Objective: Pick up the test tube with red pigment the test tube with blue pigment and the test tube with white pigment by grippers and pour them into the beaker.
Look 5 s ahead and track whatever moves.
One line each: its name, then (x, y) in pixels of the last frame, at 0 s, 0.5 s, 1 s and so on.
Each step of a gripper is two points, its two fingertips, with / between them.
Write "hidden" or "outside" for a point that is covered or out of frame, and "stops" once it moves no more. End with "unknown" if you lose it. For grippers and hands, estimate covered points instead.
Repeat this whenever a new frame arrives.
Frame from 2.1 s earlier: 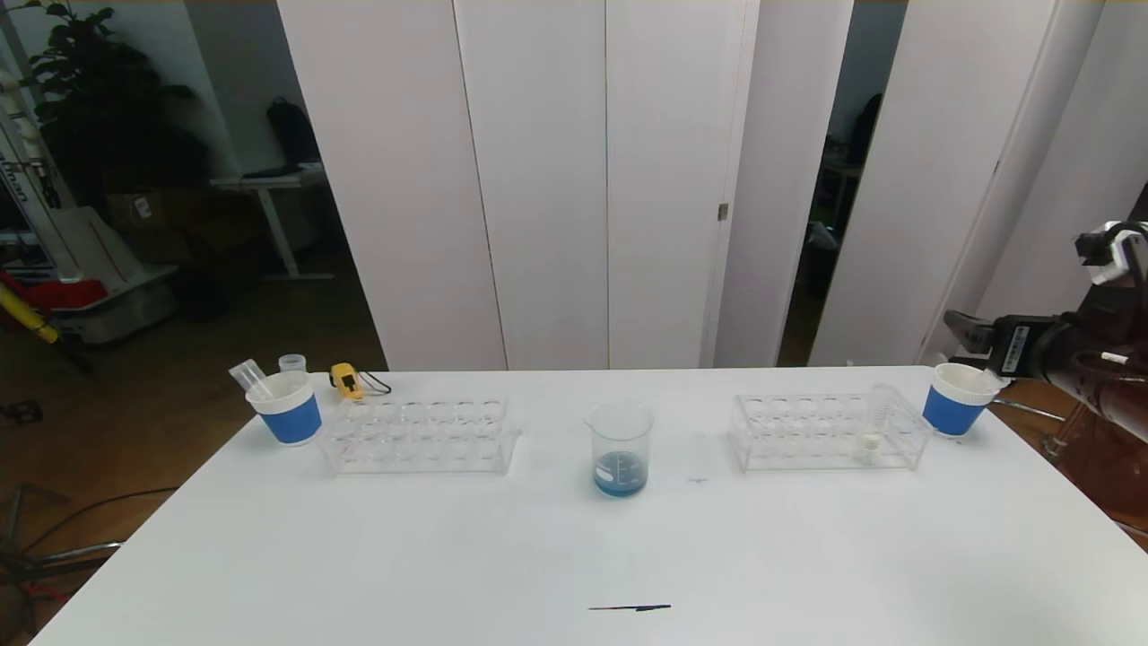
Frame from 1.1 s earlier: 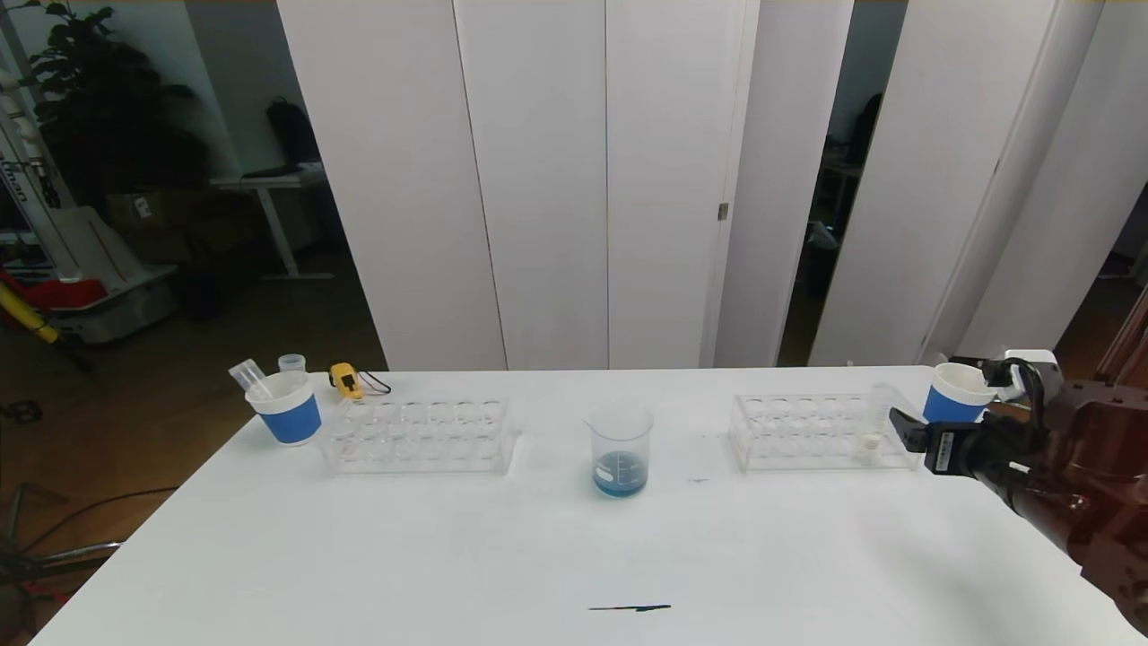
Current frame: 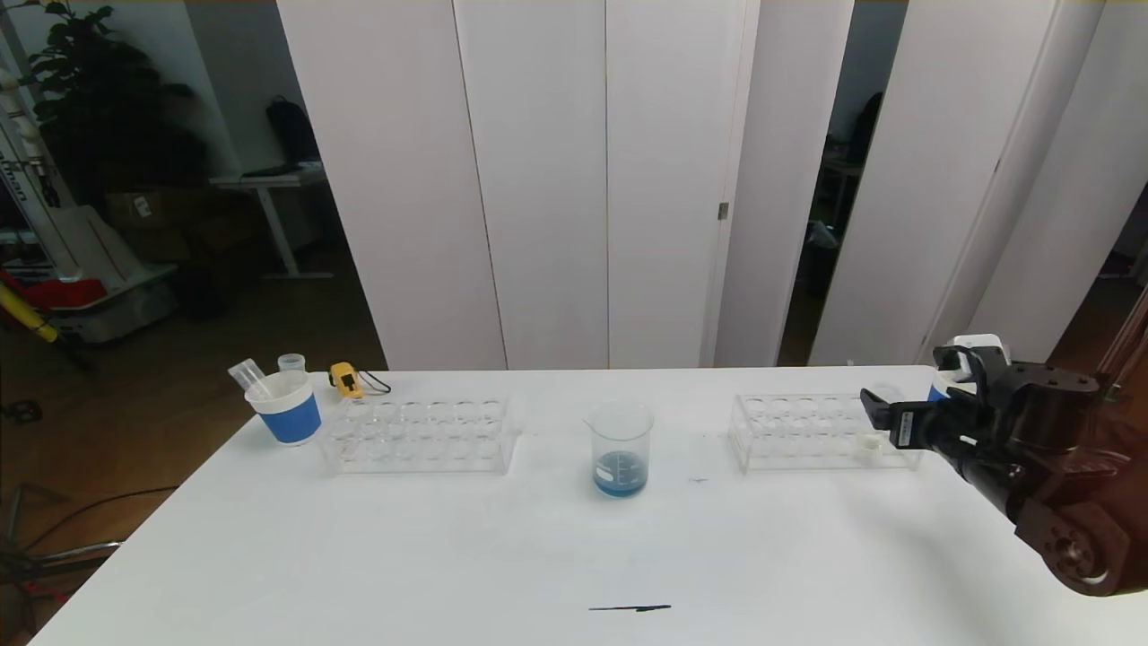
test tube with white pigment: (875, 424) (875, 424) (875, 424) (875, 424) (875, 424) (874, 424) (875, 424) (883, 402) (871, 352) (848, 288) (825, 224)
robot's right gripper: (869, 400)/(950, 399) (849, 408)/(926, 405) (840, 410)/(915, 407) (833, 410)/(906, 407) (848, 407)/(889, 406) (856, 407)/(879, 407) (857, 407)/(879, 407) (865, 391)/(888, 392) (878, 354)/(902, 355) (874, 275)/(898, 274) (816, 204)/(834, 201)

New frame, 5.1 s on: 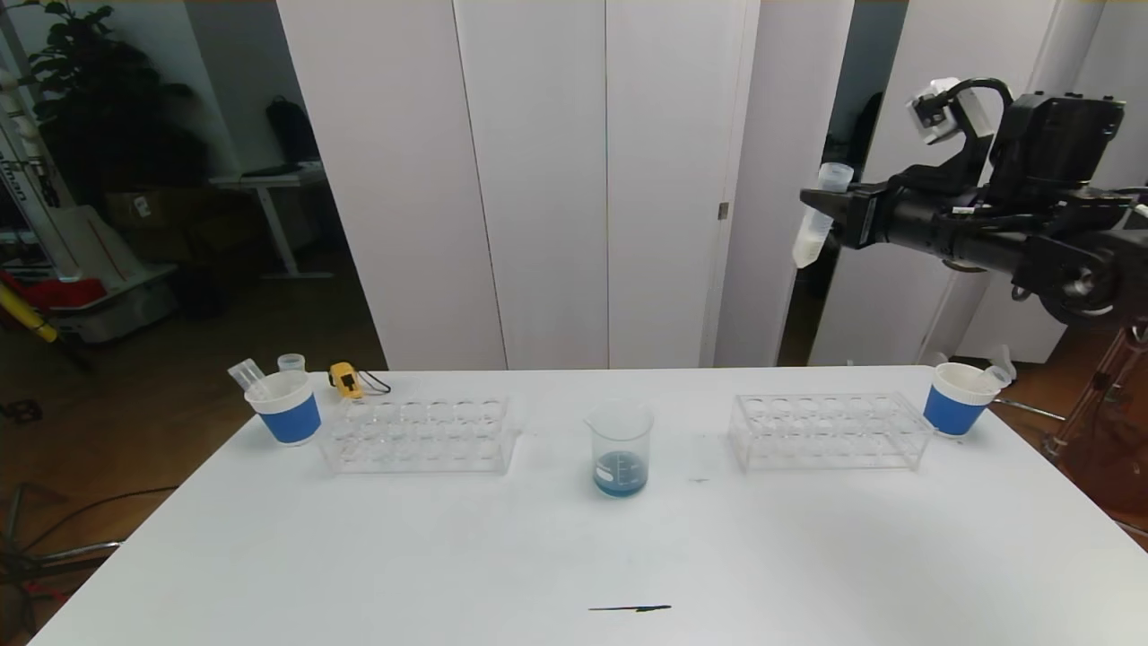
test tube with white pigment: (822, 215) (774, 236) (727, 257) (689, 279) (674, 304) (666, 315) (658, 314) (648, 317) (644, 322) stops
robot's right gripper: (807, 202)/(825, 197) (749, 215)/(765, 205) (713, 252)/(728, 235) (671, 284)/(685, 265) (655, 310)/(667, 289) (649, 322)/(659, 299) (643, 322)/(650, 298) (634, 330)/(638, 306) (633, 335)/(636, 311) stops

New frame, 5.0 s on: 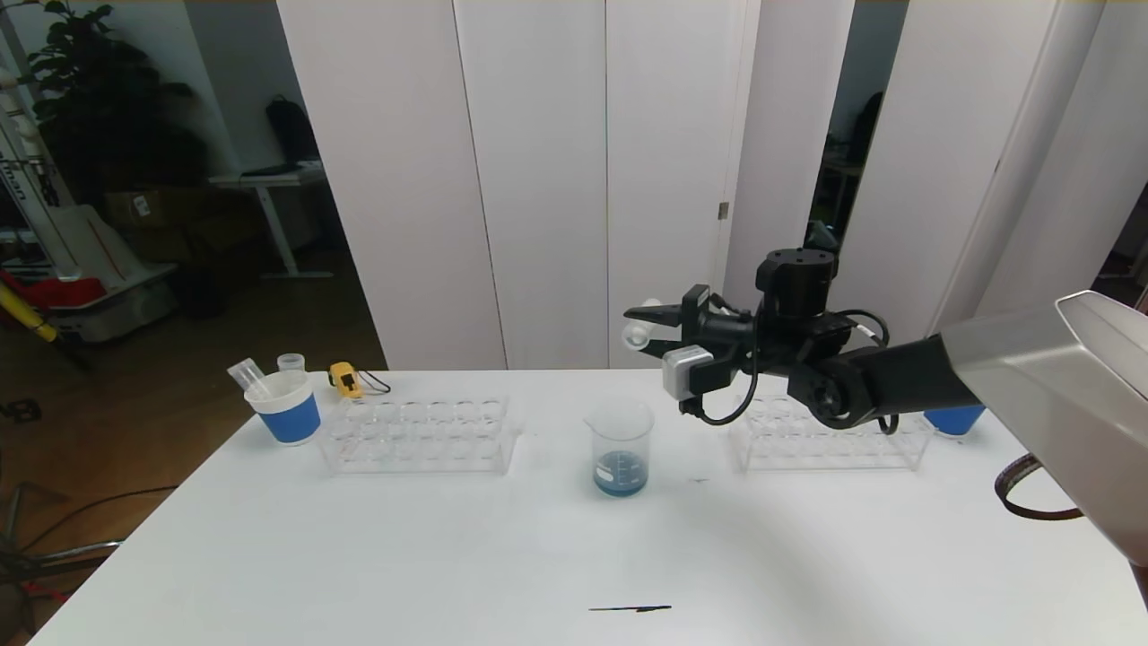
test tube with white pigment: (642, 325) (640, 325) (640, 324) (639, 320) (639, 314) (639, 310) (642, 298) hidden hidden (725, 228) (798, 231)
robot's right gripper: (632, 340)/(631, 317) (632, 341)/(630, 319) (632, 341)/(630, 319) (631, 337)/(628, 316) (631, 331)/(627, 311) (630, 329)/(626, 310) (630, 317)/(627, 297) (624, 271)/(626, 244) (664, 206)/(678, 179) (689, 201)/(713, 187) (762, 248)/(787, 242)

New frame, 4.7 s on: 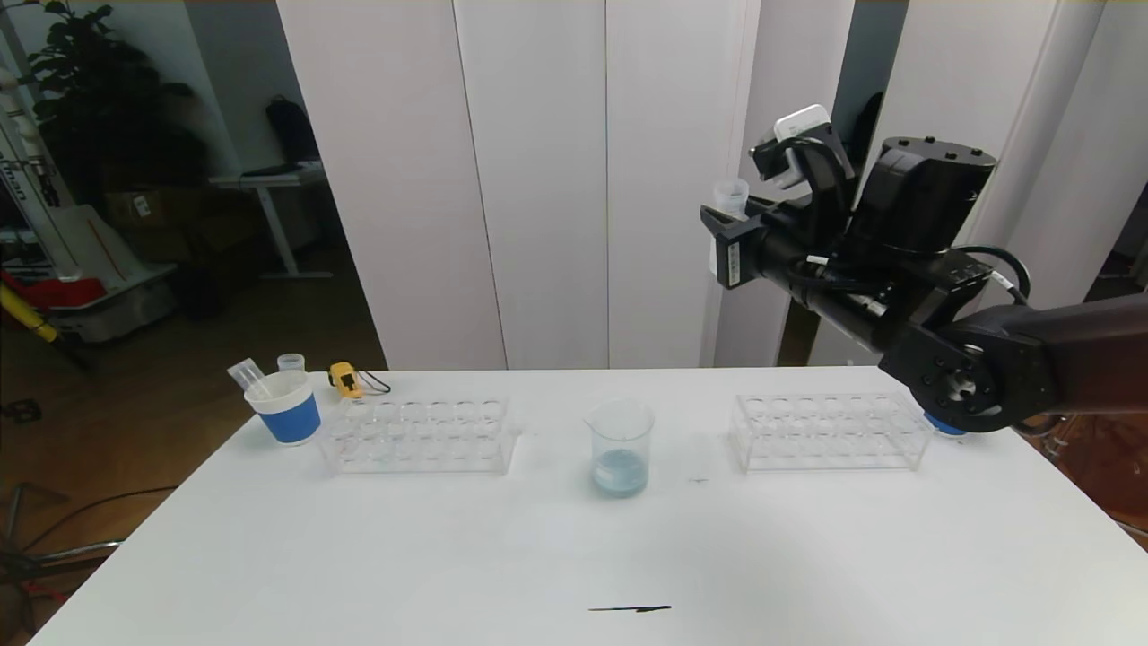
test tube with white pigment: (725, 228) (834, 233) (944, 237) (1012, 253) (999, 292) (988, 336) (975, 358) (973, 366) (973, 370) (970, 377) (962, 384)
robot's right gripper: (708, 218)/(732, 208) (800, 249)/(825, 245) (962, 223)/(992, 220) (995, 232)/(1025, 231) (991, 280)/(1018, 280) (980, 324)/(1007, 324) (966, 344)/(991, 344) (966, 353)/(991, 353) (968, 359)/(993, 359) (971, 363)/(996, 363) (949, 362)/(1029, 362)

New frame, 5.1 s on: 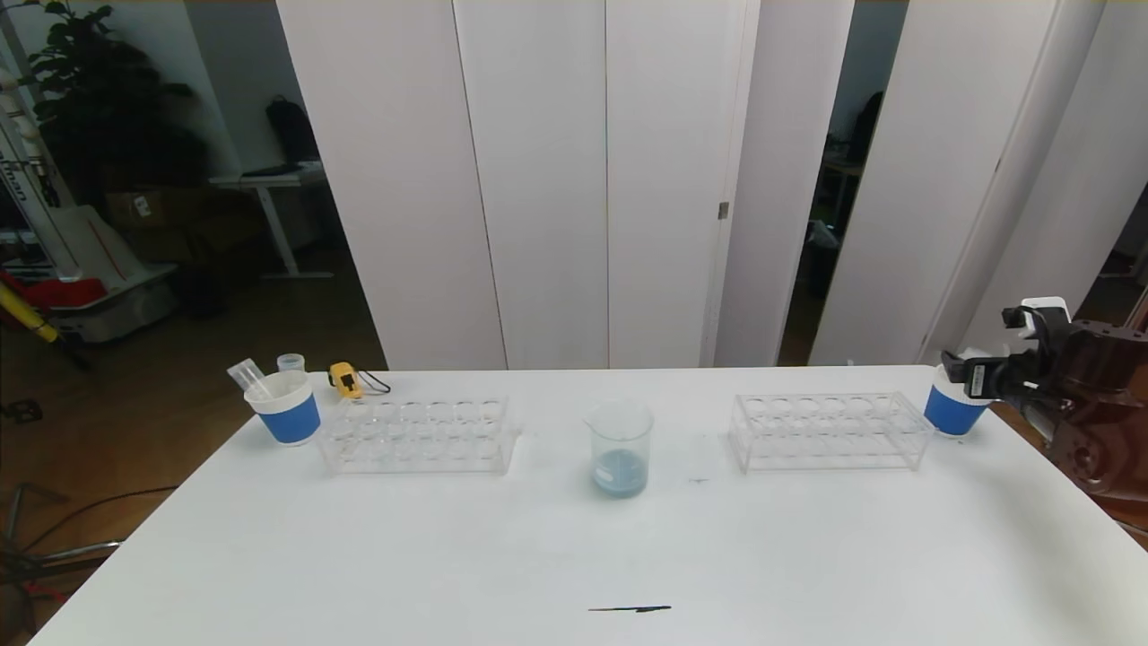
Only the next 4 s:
robot's right gripper: (948, 361)/(1029, 361) (963, 326)/(1047, 325) (1025, 258)/(1124, 251) (1121, 220)/outside outside outside outside outside outside

